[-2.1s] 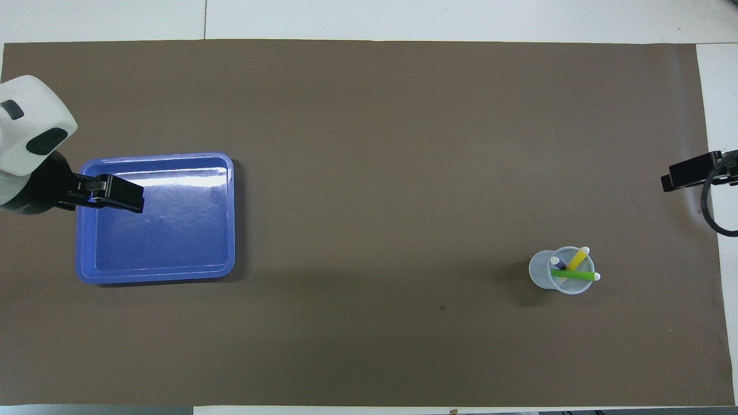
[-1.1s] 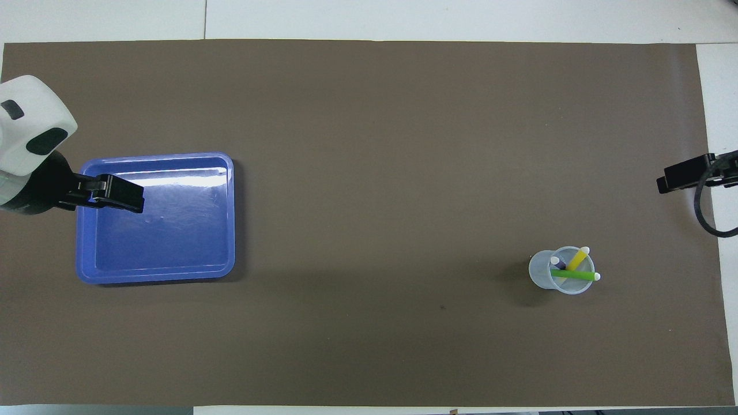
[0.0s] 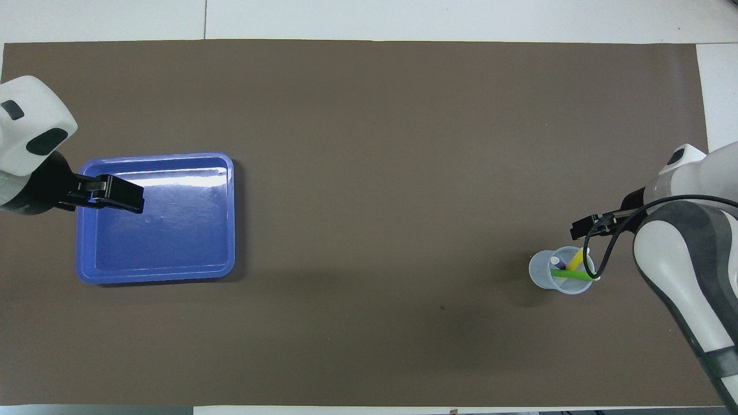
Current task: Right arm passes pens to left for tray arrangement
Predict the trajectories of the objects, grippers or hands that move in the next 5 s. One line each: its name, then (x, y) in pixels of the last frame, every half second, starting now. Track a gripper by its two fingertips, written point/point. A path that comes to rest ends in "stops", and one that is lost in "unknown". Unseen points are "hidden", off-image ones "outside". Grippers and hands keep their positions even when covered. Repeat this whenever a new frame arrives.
yellow pen: (573, 264) (573, 264) (573, 264) (573, 264) (580, 258) (599, 239) (560, 219) (466, 201) (373, 183) (341, 186) (331, 193)
robot's left gripper: (136, 204)/(73, 203) (136, 204)/(73, 203) (137, 205)/(74, 203) (137, 205)/(74, 203) (137, 205)/(74, 203) (138, 205)/(75, 203) (170, 196)/(114, 211) (223, 157)/(194, 211) (257, 132)/(257, 198) (284, 144)/(295, 205) (315, 152)/(323, 212)
robot's right gripper: (610, 228)/(574, 233) (599, 238)/(569, 243) (594, 243)/(570, 248) (588, 247)/(573, 250) (588, 244)/(580, 245) (633, 210)/(623, 212) (567, 188)/(557, 187) (468, 183)/(460, 177) (403, 176)/(398, 167) (374, 186)/(370, 177) (366, 195)/(362, 185)

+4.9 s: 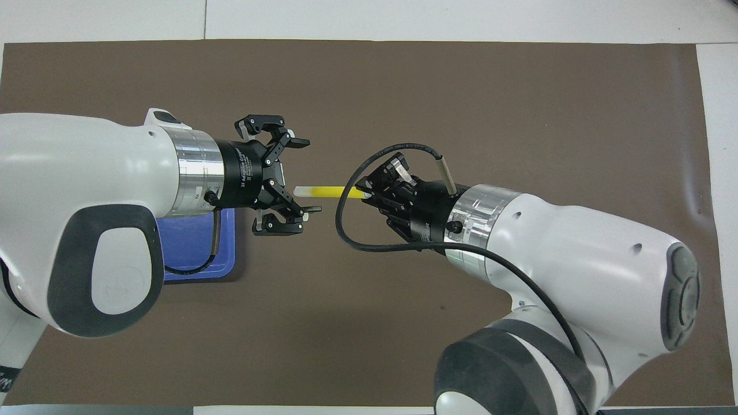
yellow pen: (331, 193) (331, 193) (331, 193) (333, 192) (336, 190) (330, 178) (298, 169) (237, 189) (198, 203) (187, 208) (184, 210)
robot's left gripper: (305, 145)/(315, 205) (320, 156)/(326, 214) (323, 162)/(328, 207) (326, 173)/(329, 197) (328, 181)/(330, 194) (317, 171)/(319, 183) (283, 160)/(283, 171) (216, 175)/(211, 184) (187, 185)/(179, 189) (175, 183)/(166, 184) (185, 189)/(177, 189)
robot's right gripper: (367, 194)/(362, 184) (367, 194)/(362, 185) (367, 194)/(362, 185) (368, 193)/(363, 184) (371, 190)/(366, 180) (386, 220)/(363, 180) (498, 234)/(453, 215) (572, 239)/(528, 261) (589, 232)/(560, 273) (565, 229)/(550, 272) (557, 233)/(548, 273)

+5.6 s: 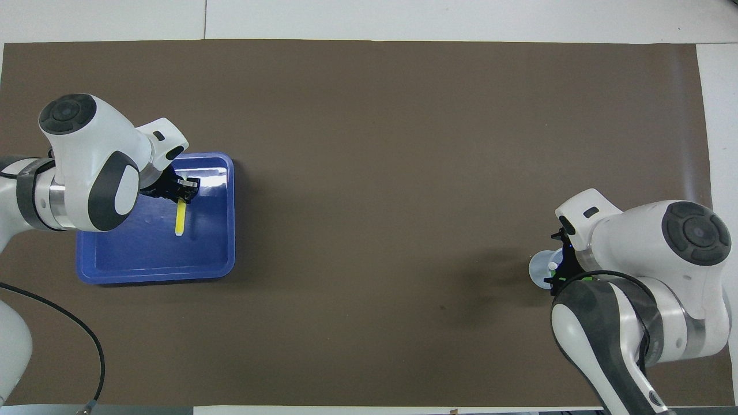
yellow pen: (181, 213) (186, 222) (192, 222) (195, 220) (194, 218) (194, 218) (194, 218) (194, 218) (194, 218) (194, 218) hidden
purple pen: (559, 267) (559, 267) (559, 267) (559, 267) (559, 267) (560, 264) (569, 251) (550, 237) (476, 224) (397, 209) (367, 205)
green pen: (572, 277) (572, 277) (572, 277) (572, 277) (572, 277) hidden (573, 267) (574, 261) (574, 261) (574, 261) hidden
robot's left gripper: (187, 202)/(179, 201) (190, 209)/(182, 210) (194, 210)/(186, 211) (201, 208)/(178, 212) (208, 203)/(168, 210) (202, 181)/(157, 190) (221, 168)/(175, 191) (251, 155)/(215, 203) (292, 133)/(279, 197) (355, 163)/(359, 225) (357, 194)/(370, 251)
robot's right gripper: (555, 238)/(549, 278) (555, 241)/(550, 277) (554, 246)/(550, 276) (553, 247)/(550, 275) (552, 251)/(550, 271) (554, 250)/(553, 259) (588, 219)/(583, 227) (553, 208)/(544, 212) (491, 200)/(483, 198) (422, 196)/(416, 189) (395, 199)/(391, 191)

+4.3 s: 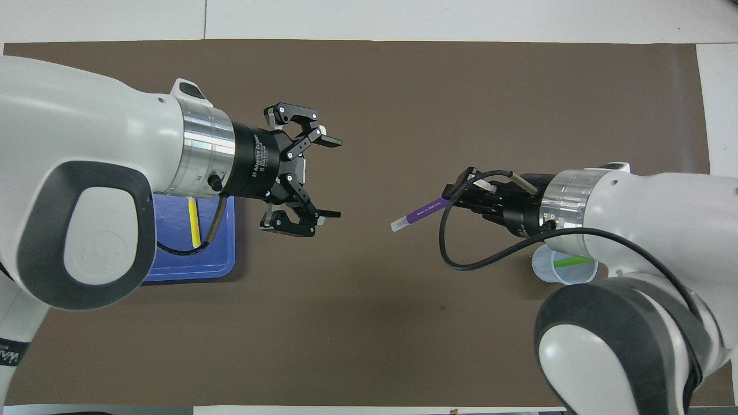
purple pen: (422, 212) (371, 206) (366, 205) (364, 205) (364, 204) (364, 204) (364, 204) (356, 194) (319, 169) (266, 177) (183, 200)
robot's left gripper: (331, 143)/(329, 208) (363, 185)/(373, 244) (354, 192)/(367, 249) (350, 179)/(364, 235) (355, 185)/(365, 227) (360, 194)/(364, 213) (361, 196)/(363, 206) (355, 188)/(358, 198) (310, 162)/(312, 172) (236, 168)/(233, 177) (180, 183)/(174, 188)
robot's right gripper: (457, 198)/(450, 193) (400, 198)/(395, 191) (396, 200)/(391, 193) (397, 200)/(392, 192) (397, 200)/(392, 192) (397, 200)/(392, 192) (398, 199)/(393, 191) (404, 216)/(387, 189) (509, 244)/(465, 227) (610, 244)/(571, 251) (620, 259)/(590, 266)

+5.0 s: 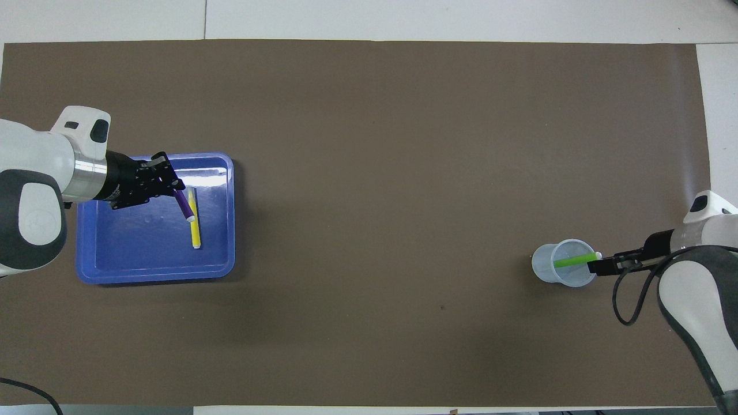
purple pen: (181, 201) (159, 206) (155, 212) (159, 218) stops
green pen: (574, 261) (574, 261) (574, 261) (574, 261) (574, 261) (574, 261) (574, 261) (575, 264) (576, 266) (570, 259) (577, 244)
translucent plastic cup: (565, 263) (565, 263) (565, 263) (565, 263) (565, 263) (565, 263) (565, 263) (565, 263) (565, 263) (557, 265) (549, 266)
robot's left gripper: (179, 183)/(173, 188) (158, 194)/(151, 195) (158, 198)/(151, 198) (163, 209)/(155, 211) (169, 208)/(147, 212) (175, 202)/(134, 209) (184, 180)/(138, 193) (222, 162)/(184, 197) (257, 157)/(233, 209) (269, 146)/(258, 206) (284, 137)/(288, 198)
robot's right gripper: (620, 259)/(590, 266) (615, 255)/(589, 261) (612, 254)/(587, 259) (610, 254)/(585, 257) (606, 254)/(586, 257) (606, 251)/(587, 254) (603, 251)/(587, 253) (597, 251)/(584, 252) (594, 249)/(586, 250) (590, 240)/(582, 241) (605, 220)/(596, 221)

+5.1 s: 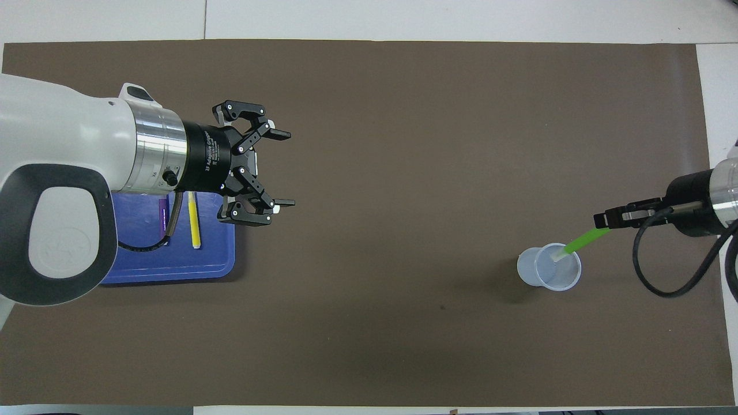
green pen: (581, 242) (535, 229) (414, 188) (369, 197) (352, 202) (346, 203) (349, 201) (354, 200) (352, 204) (353, 203) (339, 195)
robot's left gripper: (288, 138)/(293, 199) (306, 143)/(314, 204) (338, 158)/(346, 218) (357, 169)/(365, 230) (362, 183)/(369, 243) (356, 181)/(364, 240) (359, 188)/(364, 235) (355, 192)/(358, 222) (353, 195)/(354, 207) (353, 195)/(354, 207) (348, 191)/(349, 203)
robot's right gripper: (607, 218)/(598, 219) (512, 196)/(503, 192) (440, 181)/(433, 172) (401, 197)/(395, 188) (380, 202)/(374, 193) (382, 202)/(376, 192) (385, 200)/(379, 190) (389, 197)/(383, 188) (388, 199)/(382, 190) (392, 200)/(383, 185) (434, 215)/(400, 173)

